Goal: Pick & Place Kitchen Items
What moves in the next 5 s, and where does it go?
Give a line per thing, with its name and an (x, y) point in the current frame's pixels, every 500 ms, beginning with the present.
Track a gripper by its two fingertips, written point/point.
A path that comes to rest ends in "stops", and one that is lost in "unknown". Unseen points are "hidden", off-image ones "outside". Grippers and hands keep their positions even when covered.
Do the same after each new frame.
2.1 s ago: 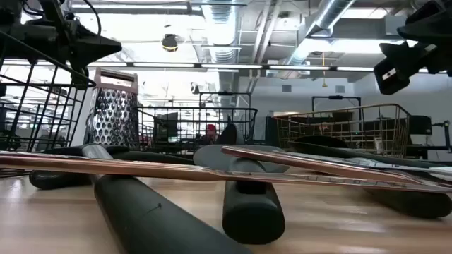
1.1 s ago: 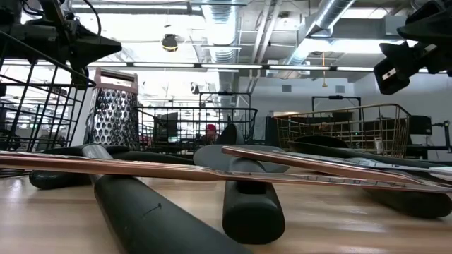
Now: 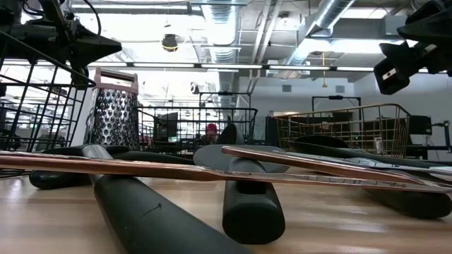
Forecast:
black slotted spatula: (417, 161) (417, 161) (417, 161) (417, 161) (417, 161) (417, 161) (416, 160) (407, 129) (389, 57) (341, 14) (285, 12)
robot's left gripper: (121, 47)/(121, 47) (121, 47)/(121, 46) (118, 27)/(118, 27) (116, 18)/(116, 18) (117, 21)/(116, 15) (120, 27)/(116, 14) (124, 33)/(120, 20) (124, 33)/(120, 19) (124, 33)/(120, 19) (125, 31)/(121, 17) (166, 17)/outside
robot's right gripper: (394, 36)/(378, 49) (394, 36)/(378, 49) outside/(368, 0) outside (429, 54)/(431, 62) outside outside outside (432, 58)/(433, 66) (301, 13)/(303, 21) outside/(263, 2)

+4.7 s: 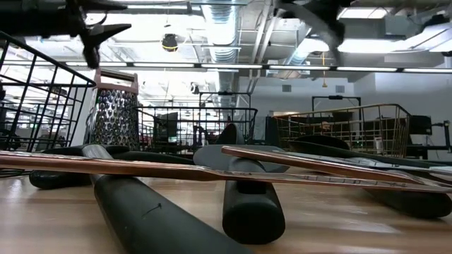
black slotted spatula: (305, 14) (271, 10) (239, 7) (224, 9) (213, 10) (215, 14) (216, 16) (205, 21) (197, 29) (201, 48) (199, 53)
robot's left gripper: (133, 22)/(130, 7) (191, 26)/(192, 1) (225, 15)/outside (226, 9)/outside (225, 2)/outside outside outside outside (202, 39)/(203, 36) (203, 54)/(205, 51) (194, 39)/(196, 35)
robot's right gripper: (279, 6)/(280, 13) outside outside outside outside outside outside outside outside outside (331, 6)/(347, 8)

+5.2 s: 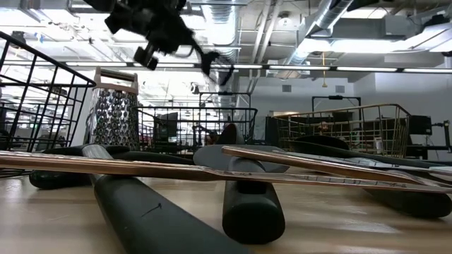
black slotted spatula: (201, 52) (187, 69) (194, 74) (201, 79) (202, 88) (203, 97) (204, 104) (204, 104) (204, 104) (202, 103) (200, 102)
robot's left gripper: (190, 43)/(192, 38) (190, 69)/(193, 65) (189, 70)/(193, 66) (192, 75)/(198, 65) (184, 31)/(185, 17) outside (209, 21)/(201, 7) (200, 60)/(198, 58) (195, 68)/(194, 69) (190, 57)/(190, 57) (173, 58)/(173, 58)
robot's right gripper: (331, 7)/(347, 8) (331, 9)/(348, 10) (332, 9)/(348, 10) (332, 10)/(347, 11) (312, 14)/(322, 17) (304, 26)/(313, 29) (302, 27)/(311, 31) stops

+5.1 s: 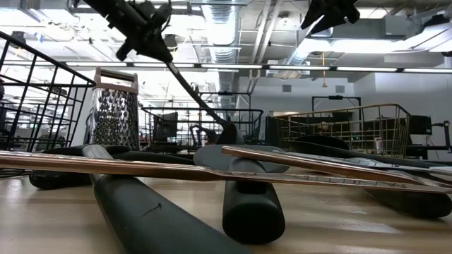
black slotted spatula: (200, 102) (206, 99) (206, 105) (193, 120) (189, 122) stops
black slotted spoon: (369, 156) (369, 156) (369, 156) (369, 156) (369, 156) (369, 156) (369, 156) (369, 156) (371, 155) (364, 146) (364, 47)
black wire basket: (202, 133) (213, 133) (213, 133) (220, 133) stops
robot's left gripper: (172, 60)/(172, 60) (168, 57)/(168, 57) (172, 70)/(172, 70) (170, 76)/(175, 72) (167, 58)/(178, 45) (141, 3)/outside (132, 9)/outside (132, 9)/outside stops
robot's right gripper: (302, 28)/(311, 32) (302, 28)/(311, 32) (302, 28)/(311, 32) (302, 28)/(311, 32) (300, 27)/(308, 33) (334, 62)/(342, 72) (386, 103)/(395, 112) (395, 165)/(402, 168) (393, 181)/(397, 181) (392, 171)/(393, 172) (344, 58)/(346, 63)

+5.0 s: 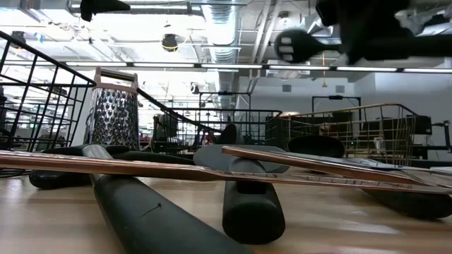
black slotted spoon: (364, 47) (345, 57) (355, 85) (363, 105) (363, 127) (364, 149) stops
robot's right gripper: (344, 58)/(346, 63) (331, 57)/(334, 59) (350, 97)/(352, 97) (356, 111)/(359, 111) (352, 115)/(358, 115) (325, 56)/(337, 65) outside outside outside outside outside

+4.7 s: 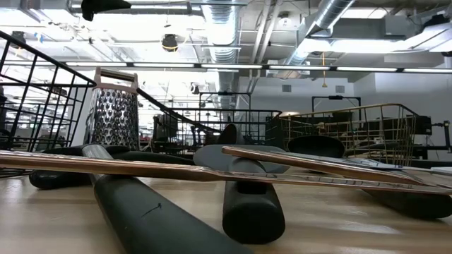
robot's left gripper: (132, 6)/outside (132, 6)/outside (132, 6)/outside (132, 6)/outside (132, 6)/outside (132, 6)/outside (132, 6)/outside (127, 6)/outside outside stops
robot's right gripper: outside outside outside outside outside/(448, 46) outside/(424, 121) (436, 105)/(410, 137) (420, 100)/(400, 135) (426, 133)/(404, 158) outside/(437, 200) outside/(448, 204)

